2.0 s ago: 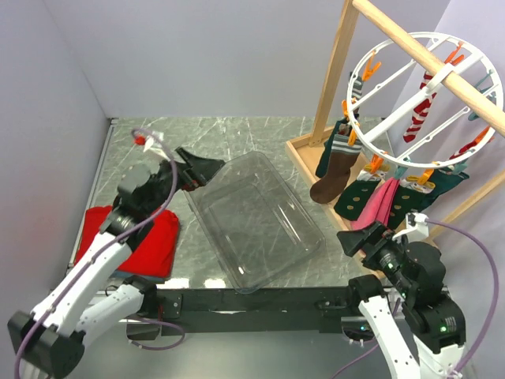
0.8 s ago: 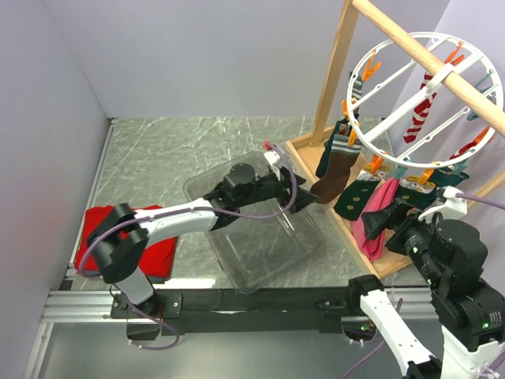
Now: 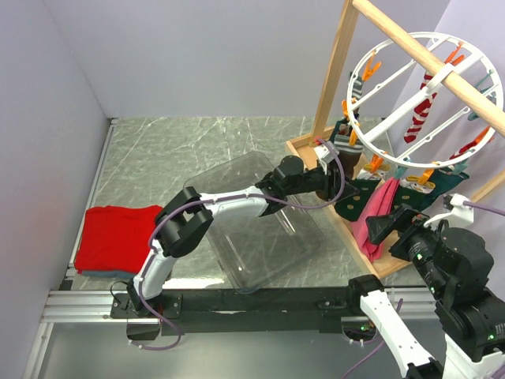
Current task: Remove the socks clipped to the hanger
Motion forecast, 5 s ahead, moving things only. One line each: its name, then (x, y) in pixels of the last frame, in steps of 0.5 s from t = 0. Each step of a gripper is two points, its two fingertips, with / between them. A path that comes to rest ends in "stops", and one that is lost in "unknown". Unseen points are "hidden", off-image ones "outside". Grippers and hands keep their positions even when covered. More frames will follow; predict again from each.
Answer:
green polka-dot sock: (357, 196) (354, 197) (353, 208) (355, 210) (357, 212) (356, 213) (355, 215) (353, 226) (344, 257) (328, 242) (301, 230)
robot's left gripper: (355, 185)/(359, 191) (359, 192)/(359, 192) (359, 202)/(359, 202) (352, 201)/(357, 207) (350, 168)/(360, 183) (357, 156)/(369, 168) (369, 152)/(380, 164) (379, 158)/(382, 160) (368, 160)/(384, 174) (322, 168)/(339, 188) (243, 181)/(262, 200)
robot's right gripper: (368, 213)/(397, 225) (352, 215)/(375, 228) (340, 214)/(359, 218) (349, 218)/(349, 218) (351, 223)/(351, 223) (348, 226)/(348, 226) (348, 228)/(348, 228) (348, 230)/(348, 230) (341, 237)/(341, 237) (325, 234)/(325, 234) (298, 229)/(298, 229)

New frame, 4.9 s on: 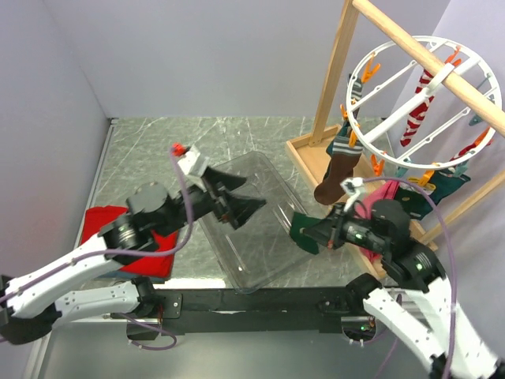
green polka-dot sock: (305, 233) (267, 213) (241, 212) stops
brown sock with striped cuff: (338, 171) (336, 169) (338, 167) (337, 168) (335, 171) (336, 171) (337, 170) (336, 176) (340, 191) (347, 202) (347, 206)
teal reindeer sock: (336, 149) (334, 149) (331, 151) (331, 150) (329, 151) (330, 150) (331, 148) (331, 149) (331, 154) (332, 160) (333, 162)
brown sock with striped cuff: (351, 108) (351, 108) (351, 108) (351, 108) (351, 108) (351, 108) (351, 108) (350, 109) (342, 115) (335, 122) (338, 121)
white round clip hanger: (424, 102) (424, 102) (424, 102) (424, 102) (424, 102) (424, 102) (424, 102) (422, 102) (417, 105) stops
robot's left gripper: (247, 180)/(266, 199) (214, 218)/(226, 231) (200, 226)/(211, 235) (225, 209)/(242, 217) (276, 174)/(293, 185) (320, 163)/(335, 177) (332, 162)/(342, 170) (338, 176)/(338, 176) (346, 189)/(346, 189) (340, 176)/(351, 188) (349, 146)/(361, 160)
robot's right gripper: (301, 229)/(301, 229) (262, 214)/(262, 214) (237, 206)/(260, 204) (272, 208)/(296, 207) (307, 211)/(329, 213) (328, 214)/(347, 220) (335, 219)/(353, 226) (336, 214)/(354, 222) (323, 207)/(340, 211) (336, 213)/(336, 213) (333, 218)/(333, 218)

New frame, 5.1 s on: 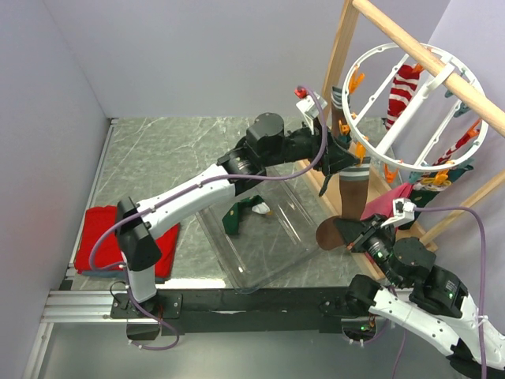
brown sock with striped cuff: (347, 207) (347, 208) (349, 209) (334, 241) (321, 240) (287, 235) (255, 234) (253, 234) stops
teal reindeer sock: (333, 163) (333, 160) (336, 163) (333, 165) (332, 163) (332, 163) (330, 163) (331, 163) (331, 163) (333, 166) (332, 174)
robot's left gripper: (349, 149)/(361, 161) (357, 149)/(368, 158) (367, 151)/(370, 154) (366, 151)/(368, 153) (337, 166)/(348, 177) (270, 188)/(280, 202) (213, 195)/(226, 206) (244, 190)/(261, 200) (303, 164)/(321, 175) (334, 162)/(343, 169) (339, 173)/(339, 173)
robot's right gripper: (334, 218)/(334, 218) (333, 219)/(333, 219) (334, 221)/(334, 221) (333, 225)/(333, 225) (320, 227)/(320, 227) (289, 225)/(289, 225) (242, 229)/(266, 224) (276, 229)/(298, 225) (313, 226)/(332, 228) (319, 228)/(338, 230) (321, 227)/(340, 229)

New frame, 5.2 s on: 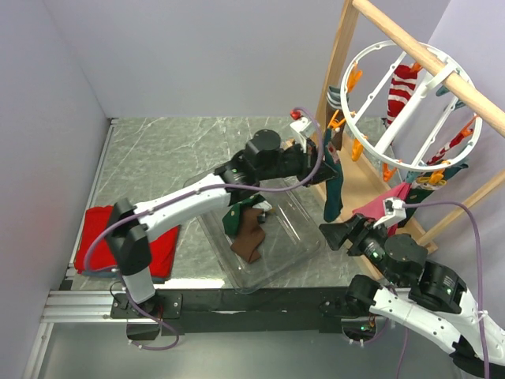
teal reindeer sock: (332, 177) (332, 187) (337, 192) (340, 197) (340, 200) (339, 201) (335, 204) (314, 235) (308, 235) (277, 237) (249, 242)
brown sock with striped cuff: (333, 122) (333, 124) (330, 130) (331, 134) (331, 135) (331, 135) (331, 134) (331, 133) stops
robot's left gripper: (338, 175)/(338, 175) (336, 193)/(336, 193) (343, 206)/(344, 207) (338, 174)/(353, 189) (341, 142)/(358, 152) (342, 143)/(362, 152) (350, 143)/(362, 148) (355, 142)/(361, 145) (313, 156)/(336, 171) (230, 177)/(252, 191) (204, 184)/(227, 195)
robot's right gripper: (319, 223)/(339, 225) (315, 212)/(333, 213) (325, 211)/(326, 211) (325, 217)/(325, 217) (322, 219)/(322, 219) (320, 220)/(320, 220) (317, 221)/(317, 221) (309, 234)/(309, 234) (302, 235)/(302, 235) (269, 227)/(274, 226) (254, 212)/(278, 208)

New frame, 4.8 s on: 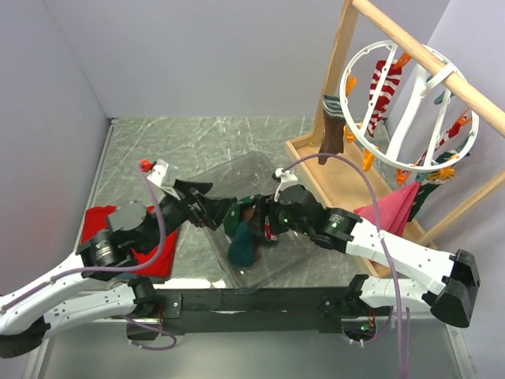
brown sock with striped cuff: (331, 130) (328, 130) (331, 124) (331, 126) (329, 130) (331, 128) (331, 130) (328, 140) (329, 160) (332, 179) (334, 185)
robot's left gripper: (213, 184)/(236, 196) (198, 187)/(221, 198) (192, 191)/(214, 201) (218, 191)/(240, 202) (255, 154)/(277, 166) (303, 122)/(320, 140) (324, 120)/(336, 141) (336, 132)/(336, 132) (332, 145)/(332, 145) (340, 184)/(341, 185) (343, 193)/(344, 195)
robot's right gripper: (248, 223)/(268, 218) (273, 185)/(301, 188) (295, 167)/(322, 177) (276, 205)/(303, 204) (276, 227)/(298, 221) (284, 240)/(302, 234) (287, 244)/(303, 235) (286, 244)/(303, 237) (298, 223)/(319, 219) (309, 222)/(329, 216) (321, 218)/(321, 218)

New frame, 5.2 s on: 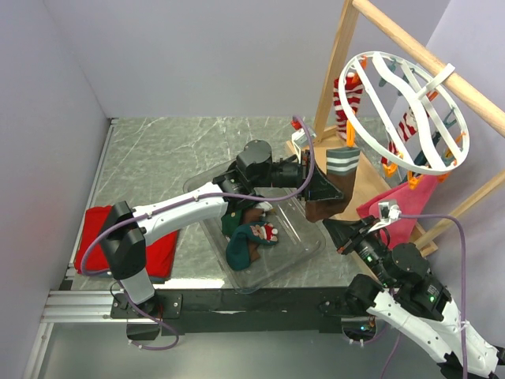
brown sock with striped cuff: (335, 186) (336, 192) (339, 195) (340, 196) (338, 197) (337, 198) (322, 211) (299, 228) (275, 232) (267, 234) (267, 236)
robot's left gripper: (343, 193)/(344, 196) (343, 195)/(344, 197) (341, 192)/(347, 201) (333, 129)/(343, 140) (348, 132)/(354, 140) (358, 128)/(362, 134) (358, 130)/(359, 131) (316, 143)/(326, 151) (237, 157)/(251, 171) (239, 169)/(254, 181) (265, 172)/(280, 181)
robot's right gripper: (323, 218)/(323, 218) (317, 218)/(332, 214) (327, 213)/(327, 213) (327, 216)/(327, 216) (325, 217)/(325, 217) (324, 217)/(324, 217) (320, 219)/(320, 219) (292, 224)/(292, 224) (259, 221)/(265, 219) (250, 229)/(272, 221) (285, 236)/(302, 227)

